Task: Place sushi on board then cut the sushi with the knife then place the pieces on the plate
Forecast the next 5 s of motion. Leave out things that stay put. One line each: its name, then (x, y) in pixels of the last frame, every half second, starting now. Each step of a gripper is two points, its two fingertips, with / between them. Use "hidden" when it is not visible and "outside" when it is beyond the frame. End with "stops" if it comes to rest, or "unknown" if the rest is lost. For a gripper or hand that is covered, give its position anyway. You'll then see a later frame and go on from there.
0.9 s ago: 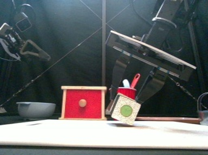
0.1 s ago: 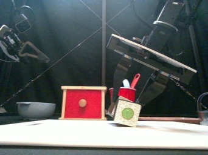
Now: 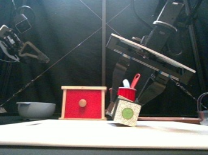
right gripper: (111, 105)/(133, 108) (108, 98)/(131, 108) (97, 68)/(114, 81) (89, 49)/(100, 61) (88, 36)/(93, 47) (107, 47)/(110, 55) (123, 55)/(125, 62) (129, 61)/(131, 68) (131, 68)/(134, 74) (134, 74)/(137, 79) (132, 78)/(136, 82)

